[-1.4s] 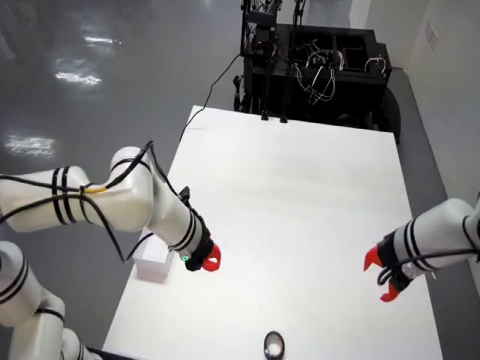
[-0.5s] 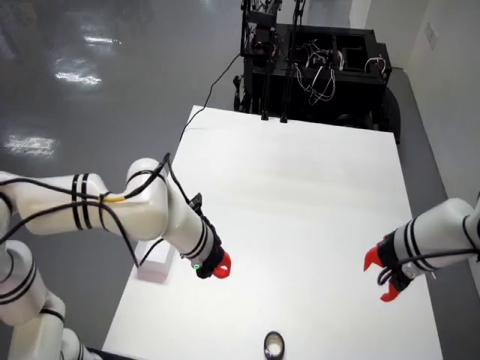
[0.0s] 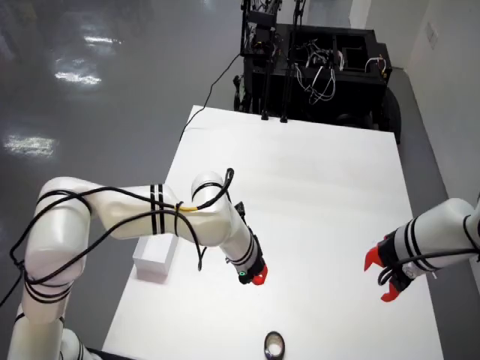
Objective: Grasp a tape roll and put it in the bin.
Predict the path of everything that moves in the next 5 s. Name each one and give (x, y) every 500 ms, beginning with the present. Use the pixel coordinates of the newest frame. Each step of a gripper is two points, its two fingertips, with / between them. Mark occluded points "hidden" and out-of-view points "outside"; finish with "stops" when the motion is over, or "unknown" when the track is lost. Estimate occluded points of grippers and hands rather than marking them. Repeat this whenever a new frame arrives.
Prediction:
black tape roll: (274, 346) (274, 346) (274, 346) (274, 346) (274, 346) (274, 346) (274, 346) (274, 345) (278, 344) (276, 329) (266, 291)
gripper: (258, 280)/(258, 280) (281, 289)/(261, 299) (281, 307)/(259, 314) (278, 320)/(256, 324) (282, 344)/(260, 342) outside/(261, 354) outside/(261, 351) (279, 357)/(268, 352) (275, 352)/(274, 352) (276, 343)/(275, 343) (274, 301)/(274, 302)

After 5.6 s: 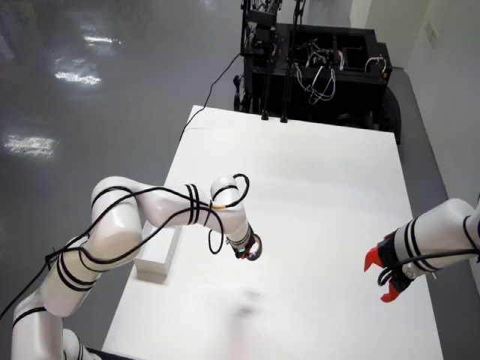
black tape roll: (253, 247) (213, 218) (180, 205) (163, 207) (152, 211) (151, 216) (153, 221) (157, 242) (157, 245) (157, 245) hidden
gripper: (246, 255)/(246, 255) (207, 225)/(206, 226) (178, 214)/(178, 215) (160, 215)/(160, 215) (152, 220)/(152, 220) (153, 225)/(153, 226) (157, 230)/(156, 230) (159, 222)/(159, 240) (161, 231)/(161, 231) (170, 217)/(170, 217) (195, 237)/(195, 237)

